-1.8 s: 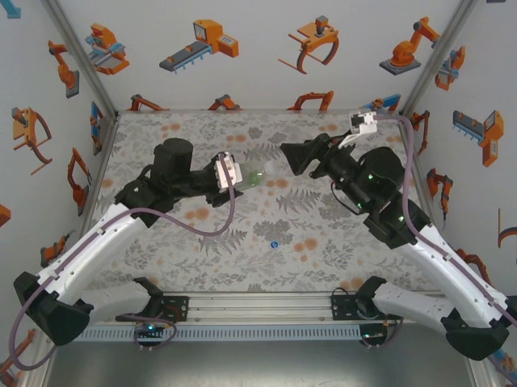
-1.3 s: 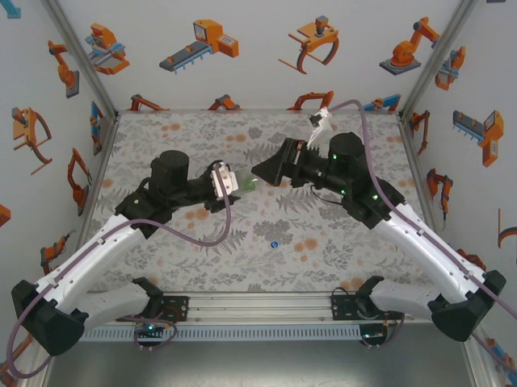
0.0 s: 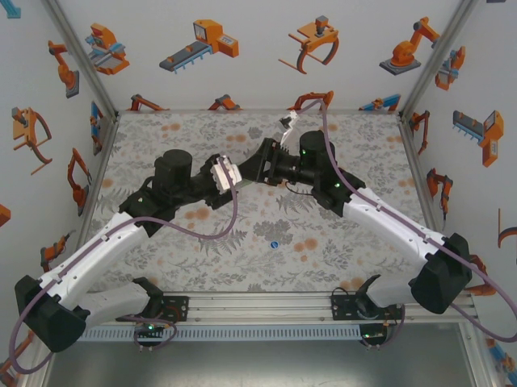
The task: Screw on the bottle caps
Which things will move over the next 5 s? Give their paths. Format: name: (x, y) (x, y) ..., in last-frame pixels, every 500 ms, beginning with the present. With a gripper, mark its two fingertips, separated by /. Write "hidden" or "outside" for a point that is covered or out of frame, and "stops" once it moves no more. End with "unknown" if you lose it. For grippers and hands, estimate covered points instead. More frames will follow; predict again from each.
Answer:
green-labelled plastic bottle: (242, 179) (253, 175) (267, 171) (280, 167) stops
robot's left gripper: (236, 167)/(244, 186) (233, 160)/(245, 186) (225, 152)/(241, 177) (214, 140)/(234, 159) (218, 143)/(237, 162) (219, 143)/(238, 163) (216, 142)/(236, 161) (212, 140)/(233, 159) (195, 133)/(218, 148) (194, 132)/(216, 146) (192, 129)/(213, 142)
robot's right gripper: (239, 156)/(248, 159) (248, 154)/(260, 155) (264, 152)/(281, 151) (270, 152)/(286, 150) (271, 152)/(286, 151) (269, 153)/(286, 151) (271, 143)/(289, 141) (268, 137)/(287, 134) (235, 172)/(252, 161) (221, 171)/(238, 157) (217, 181)/(232, 168)

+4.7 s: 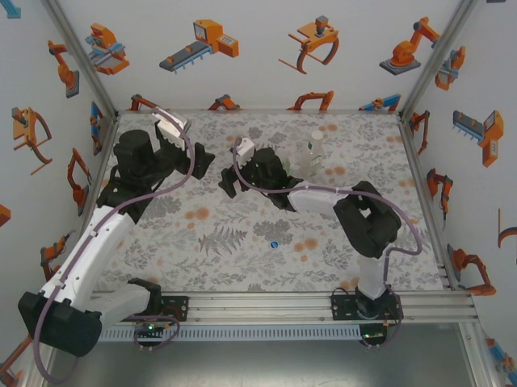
clear plastic bottle: (233, 184) (233, 184) (244, 179) (254, 174) (264, 169) (254, 167) (245, 164) (236, 162) stops
robot's left gripper: (191, 130)/(213, 143) (192, 129)/(213, 142) (193, 130)/(213, 141) (198, 130)/(216, 144) (206, 135)/(222, 155) (223, 144)/(231, 173) (233, 149)/(237, 181) (241, 157)/(239, 185) (242, 159)/(241, 182) stops
robot's right gripper: (218, 173)/(234, 159) (216, 182)/(229, 169) (216, 179)/(228, 168) (228, 174)/(241, 163) (246, 160)/(261, 148) (249, 156)/(262, 140) (235, 155)/(242, 138) (227, 163)/(231, 144) stops

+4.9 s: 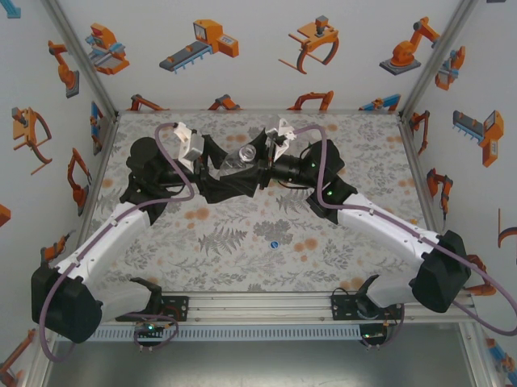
clear plastic bottle: (234, 162) (238, 164) (237, 162) (232, 155) (226, 149) stops
robot's left gripper: (242, 161)/(241, 182) (244, 166)/(242, 184) (240, 161)/(242, 179) (226, 147)/(234, 163) stops
robot's right gripper: (225, 165)/(229, 146) (232, 165)/(239, 142) (245, 172)/(255, 152) (265, 175)/(280, 168) (269, 208)/(282, 206) (267, 222)/(280, 220) (267, 227)/(279, 225) (267, 232)/(279, 231) stops

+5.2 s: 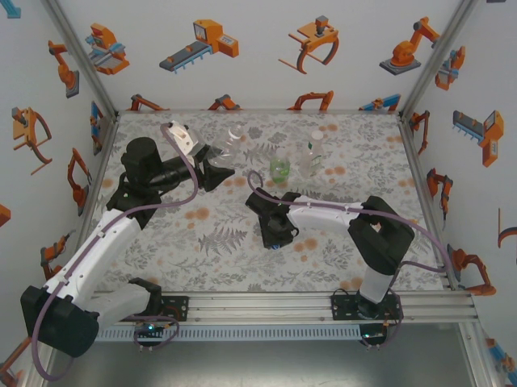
clear plastic bottle: (225, 148) (228, 152) (232, 160) (240, 175) (245, 192) (247, 201) (246, 201) (246, 202) (246, 205) (246, 208) (246, 210)
blue and white bottle cap: (275, 246) hidden hidden (277, 189) (279, 195) (280, 198) (282, 200) (277, 202) (276, 205) (275, 208) (274, 210)
robot's left gripper: (223, 145)/(232, 161) (223, 147)/(233, 162) (228, 156)/(237, 173) (238, 169)/(243, 188) (246, 184)/(248, 204) (249, 193)/(249, 214) (248, 191)/(249, 212) (249, 192)/(249, 213) (249, 196)/(248, 217) (250, 201)/(248, 222) (250, 202)/(248, 223)
robot's right gripper: (266, 235)/(277, 233) (266, 232)/(276, 231) (270, 204)/(279, 202) (272, 179)/(279, 172) (272, 195)/(276, 183) (275, 201)/(277, 187) (278, 204)/(280, 190) (272, 205)/(274, 191) (270, 208)/(271, 193) (271, 215)/(270, 201) (269, 217)/(268, 203)

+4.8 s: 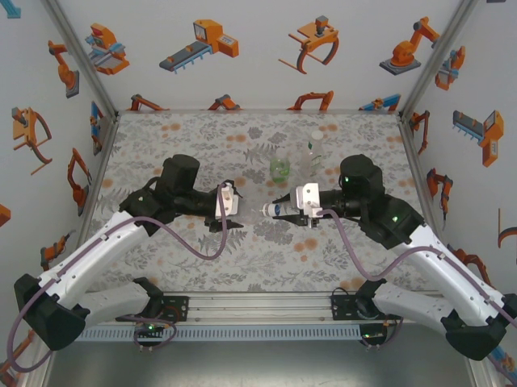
clear plastic bottle: (246, 210) (246, 211) (246, 209) (245, 207) (244, 205) (242, 200) (240, 196) (241, 194) (242, 194) (246, 201) (246, 204)
blue and white bottle cap: (274, 210) (273, 212) (273, 210) (272, 206) (271, 203) (267, 196) (262, 189) (263, 187) (267, 188) (271, 198) (272, 202)
robot's left gripper: (250, 202)/(248, 223) (250, 204)/(248, 225) (251, 210)/(247, 230) (248, 203)/(246, 224) (247, 198)/(247, 219) (244, 193)/(245, 213) (237, 187)/(241, 207) (241, 186)/(244, 206) (243, 184)/(247, 205) (247, 193)/(248, 214) (249, 198)/(248, 219)
robot's right gripper: (270, 217)/(269, 202) (268, 219)/(267, 204) (270, 225)/(268, 210) (266, 213)/(266, 199) (267, 201)/(270, 189) (269, 185)/(274, 179) (266, 172)/(271, 174) (267, 172)/(274, 175) (271, 176)/(283, 175) (278, 198)/(286, 179) (268, 214)/(269, 193)

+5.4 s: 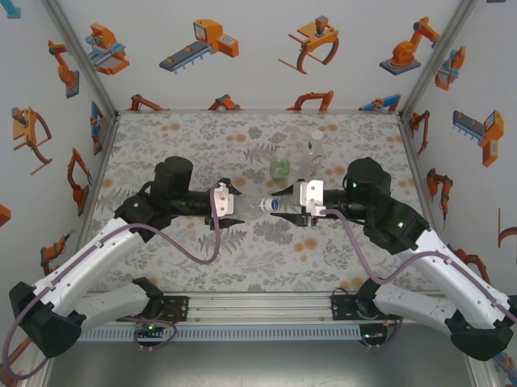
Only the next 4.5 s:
clear plastic bottle: (246, 206) (246, 206) (245, 205) (239, 198) (236, 189) (235, 186) (234, 185) (236, 186) (240, 191) (244, 199)
blue and white bottle cap: (272, 204) (272, 204) (271, 204) (265, 194) (258, 178) (255, 175) (253, 174) (256, 176) (262, 184) (267, 194)
robot's left gripper: (249, 198)/(249, 219) (249, 198)/(249, 219) (249, 198)/(248, 219) (242, 191)/(244, 211) (235, 179)/(240, 199) (231, 174)/(238, 193) (230, 178)/(237, 196) (234, 176)/(241, 194) (239, 179)/(244, 198) (248, 193)/(248, 214)
robot's right gripper: (268, 213)/(269, 195) (268, 213)/(268, 195) (267, 209)/(268, 195) (261, 191)/(265, 179) (266, 163)/(271, 161) (265, 155)/(270, 158) (259, 157)/(265, 161) (256, 162)/(267, 167) (267, 168)/(282, 160) (270, 209)/(273, 183)

